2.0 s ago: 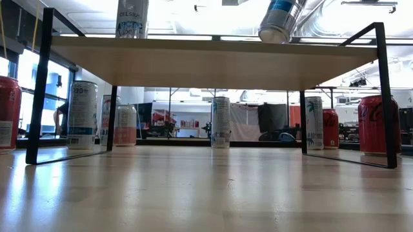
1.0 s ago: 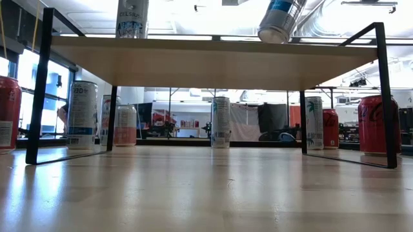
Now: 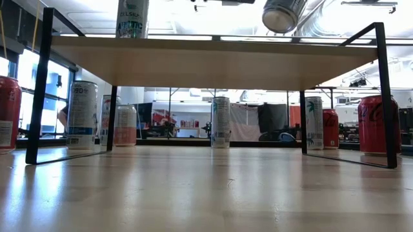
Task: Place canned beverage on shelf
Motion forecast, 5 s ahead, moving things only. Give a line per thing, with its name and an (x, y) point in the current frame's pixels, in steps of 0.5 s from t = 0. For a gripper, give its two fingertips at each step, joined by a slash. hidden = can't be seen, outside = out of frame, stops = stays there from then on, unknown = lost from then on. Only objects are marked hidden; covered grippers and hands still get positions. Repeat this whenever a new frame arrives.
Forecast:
silver and blue Celsius can: (283, 14) (282, 16) (279, 16) (277, 17) (276, 17) (280, 16) (276, 15) (266, 16) (255, 18) stops
left gripper: outside outside (304, 11)/(275, 26) (309, 11)/(276, 29) (305, 12)/(273, 28) (309, 7)/(276, 25) (305, 4)/(269, 25) (292, 18)/(258, 33) (279, 33)/(247, 41) (279, 37)/(248, 44) (280, 20)/(249, 33)

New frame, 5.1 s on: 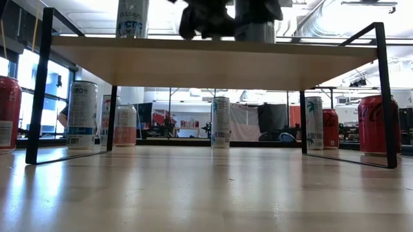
silver and blue Celsius can: (255, 18) (245, 18) (243, 18) (237, 18) (238, 18) (238, 18) (227, 18) (203, 17) (187, 17) (176, 17) (168, 17)
left gripper: (280, 15)/(249, 30) (277, 4)/(242, 19) (277, 1)/(239, 11) (274, 0)/(232, 4) outside outside outside outside outside outside outside
right gripper: outside outside outside (279, 0)/(280, 6) (270, 0)/(271, 10) (258, 1)/(259, 10) (245, 0)/(247, 5) outside outside outside outside

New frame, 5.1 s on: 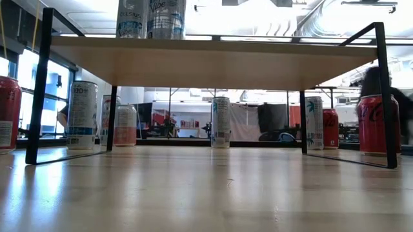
silver and blue Celsius can: (166, 17) (164, 17) (162, 17) (162, 17) (162, 17) (160, 17) (151, 17) (139, 17) (136, 17) (133, 17) (123, 17)
right gripper: outside outside outside outside outside (184, 0)/(187, 7) (172, 0)/(176, 1) outside outside (155, 5)/(159, 14) (147, 0)/(152, 11)

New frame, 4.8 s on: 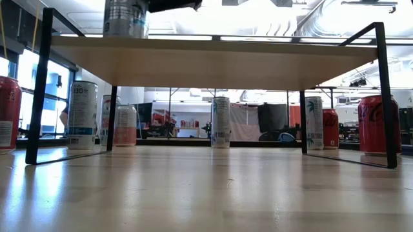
silver and blue Celsius can: (125, 17) (119, 17) (116, 17) (116, 17) (114, 17) (110, 16) (107, 16) stops
right gripper: (146, 0)/(150, 10) (149, 0)/(155, 12) (141, 6)/(152, 22) (129, 21)/(143, 35) (125, 23)/(140, 36) (123, 21)/(137, 35) (120, 18)/(135, 34) (127, 24)/(138, 37) (194, 5)/(200, 12) (224, 8)/(230, 20) outside

